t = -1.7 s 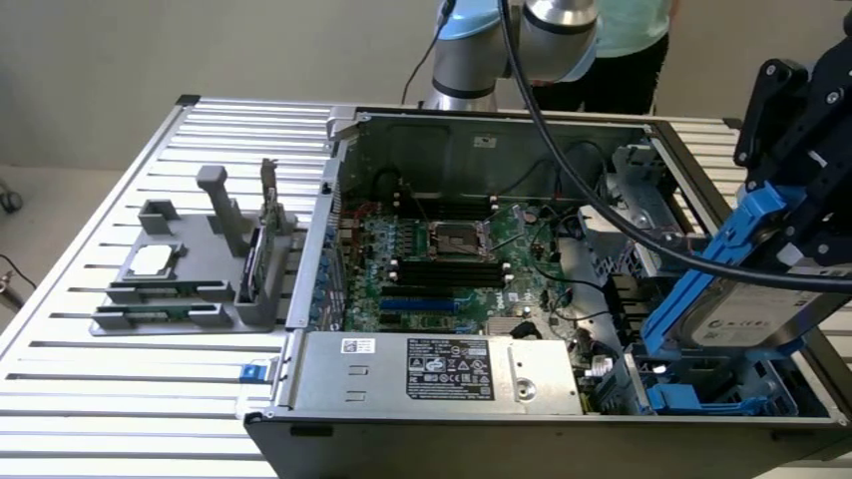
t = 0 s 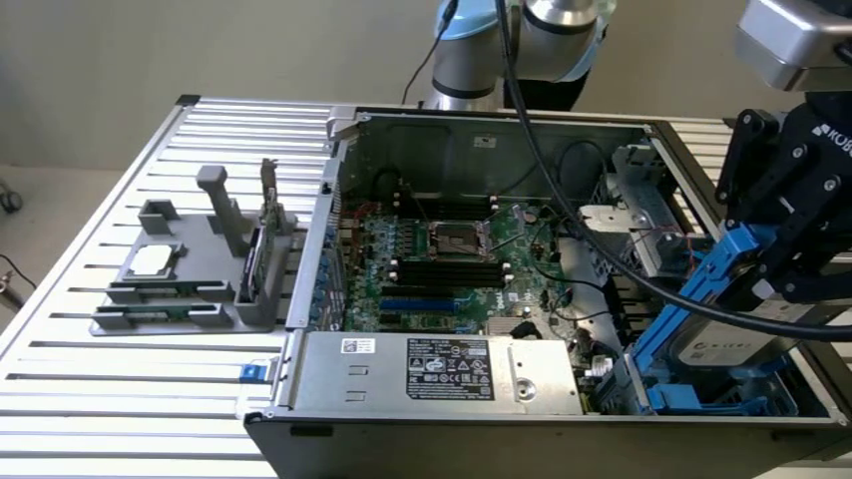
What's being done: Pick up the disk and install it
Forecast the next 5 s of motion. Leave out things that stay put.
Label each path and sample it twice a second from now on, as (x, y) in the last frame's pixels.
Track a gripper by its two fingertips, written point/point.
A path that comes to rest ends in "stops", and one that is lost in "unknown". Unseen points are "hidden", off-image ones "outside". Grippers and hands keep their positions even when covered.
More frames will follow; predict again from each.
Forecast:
hard disk in blue caddy: (736, 307) (730, 314) (725, 319) (720, 323) (715, 329) (709, 334) (703, 339) (698, 345) (693, 350) (689, 354) (685, 359)
gripper: (711, 286)/(727, 314) (705, 293)/(720, 320) (700, 297)/(715, 324) (697, 299)/(711, 326) (691, 305)/(705, 332) (685, 312)/(698, 338) (678, 316)/(691, 342) (673, 322)/(685, 347) (668, 328)/(680, 353) (663, 334)/(674, 359) (659, 340)/(670, 365)

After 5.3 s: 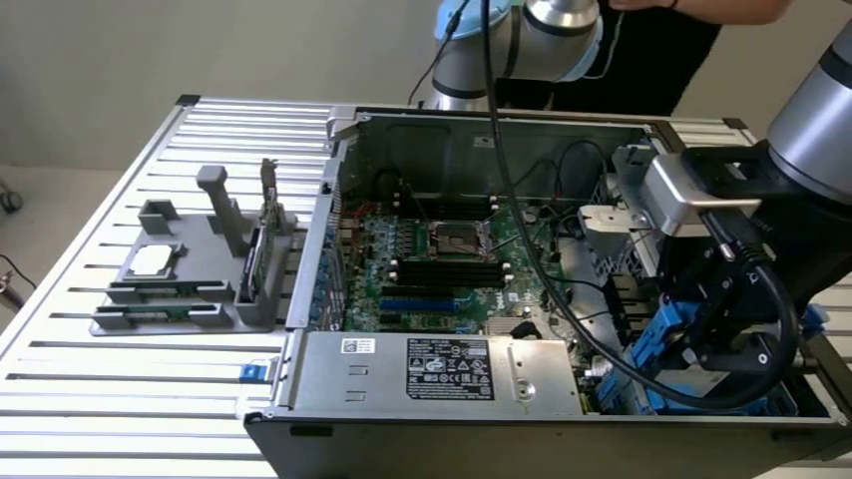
hard disk in blue caddy: (683, 362) (683, 372) (683, 381) stops
gripper: (658, 342)/(669, 367) (656, 340)/(671, 372) (656, 341)/(672, 374) (656, 337)/(671, 371) (660, 334)/(676, 368) (664, 333)/(681, 367) (673, 334)/(690, 367) (686, 331)/(703, 365) stops

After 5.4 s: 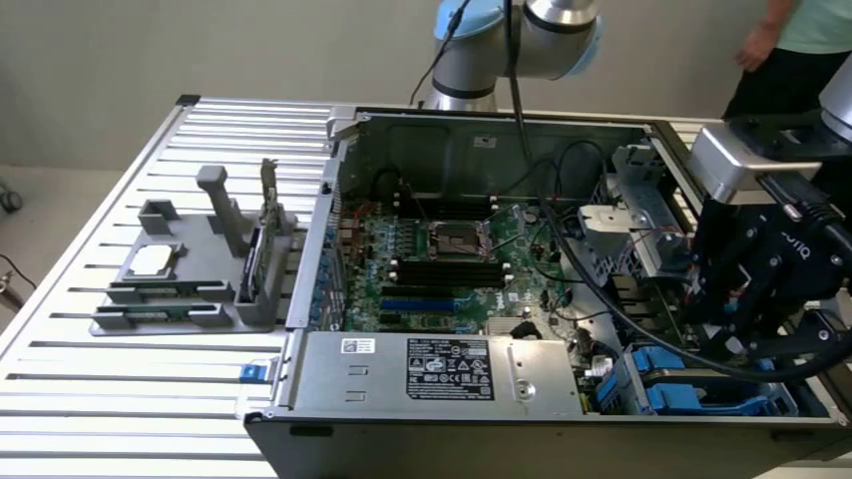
gripper: (692, 325)/(710, 359) (705, 314)/(726, 348) (708, 312)/(728, 346) (710, 311)/(727, 346) (712, 311)/(727, 345) (715, 311)/(728, 345) (718, 311)/(729, 344) (721, 311)/(730, 344) (725, 311)/(731, 344) stops

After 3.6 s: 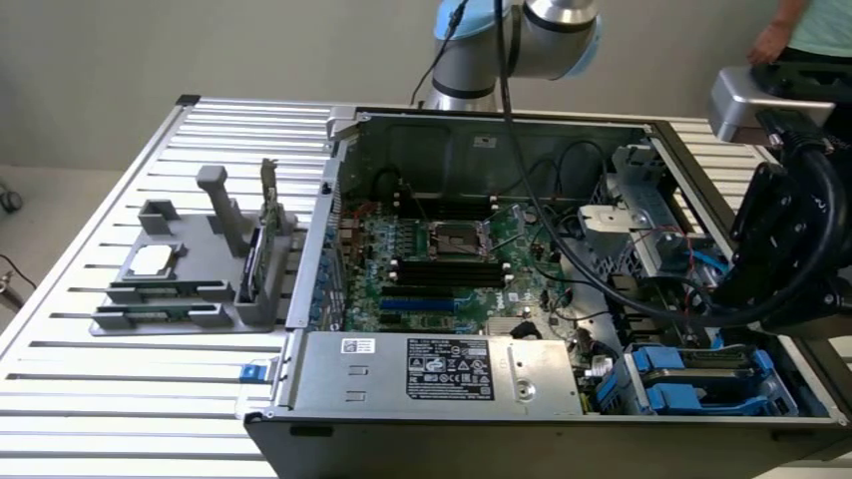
gripper: (722, 311)/(730, 344) (725, 311)/(731, 343) (729, 311)/(732, 343) (730, 312)/(731, 343) (731, 313)/(729, 343) (732, 314)/(726, 342) (733, 315)/(724, 341) (734, 316)/(721, 341) (734, 317)/(719, 340) stops

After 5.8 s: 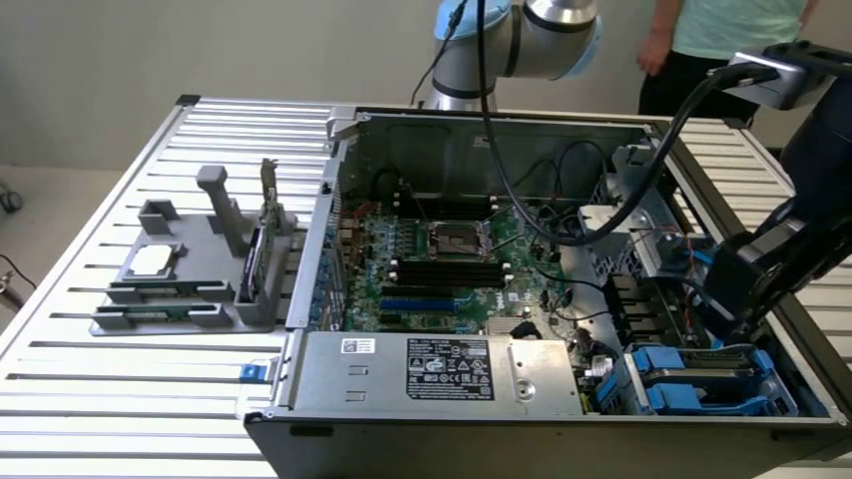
gripper: (735, 321)/(708, 335) (735, 322)/(706, 334) (735, 323)/(704, 332) (737, 322)/(705, 330) (743, 318)/(710, 325) (750, 315)/(715, 320) (756, 314)/(719, 317) (761, 313)/(722, 316) (766, 313)/(726, 315) stops

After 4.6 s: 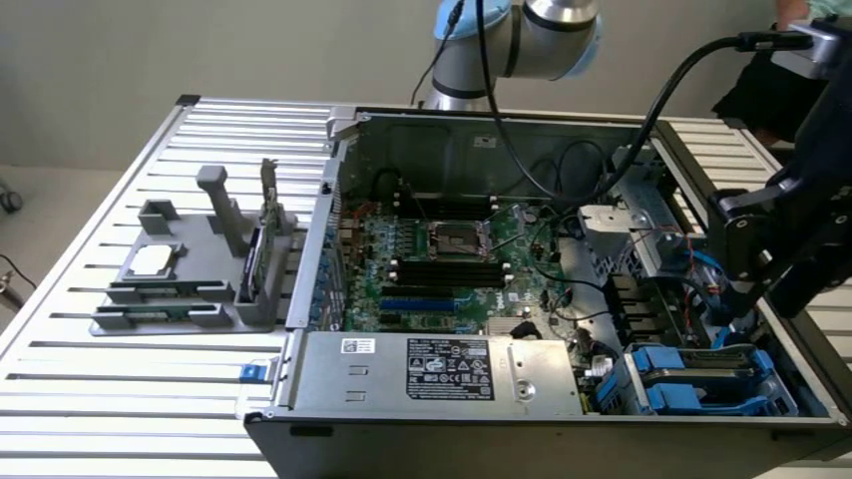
gripper: (771, 314)/(729, 314) (773, 315)/(730, 314) (775, 316)/(731, 313) (776, 318)/(731, 313) (777, 319)/(731, 313) (778, 320)/(732, 314) (772, 321)/(740, 316) (772, 322)/(743, 316) (768, 321)/(750, 318) (768, 322)/(751, 318) (756, 316)/(738, 312)

